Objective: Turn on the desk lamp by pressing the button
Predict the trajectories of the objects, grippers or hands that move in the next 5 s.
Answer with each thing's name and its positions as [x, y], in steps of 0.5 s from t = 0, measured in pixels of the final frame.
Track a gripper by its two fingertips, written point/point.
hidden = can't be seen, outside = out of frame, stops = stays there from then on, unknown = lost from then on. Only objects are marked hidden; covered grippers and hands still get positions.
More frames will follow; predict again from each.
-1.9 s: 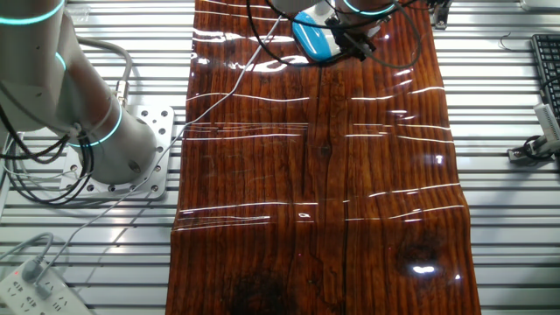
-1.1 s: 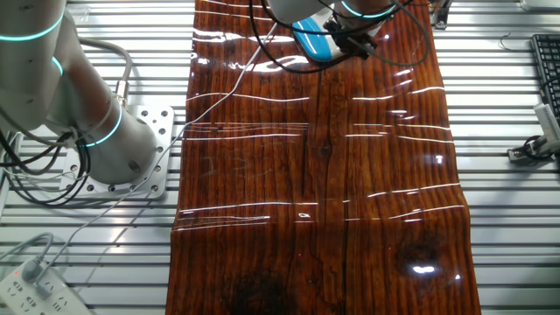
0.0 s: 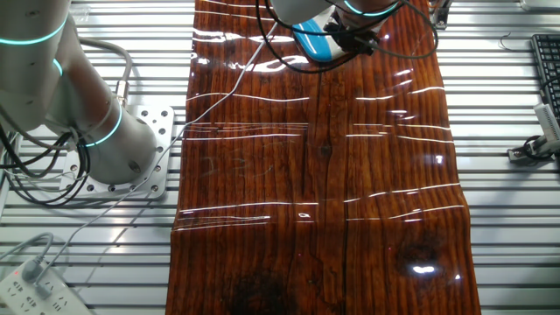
gripper: [346, 50]/[346, 50] [346, 48]/[346, 48] [347, 46]/[347, 46] [347, 43]/[347, 43] [347, 43]/[347, 43] [349, 42]/[349, 42] [353, 40]/[353, 40] [353, 40]/[353, 40] [351, 41]/[351, 41] [348, 43]/[348, 43] [346, 43]/[346, 43]

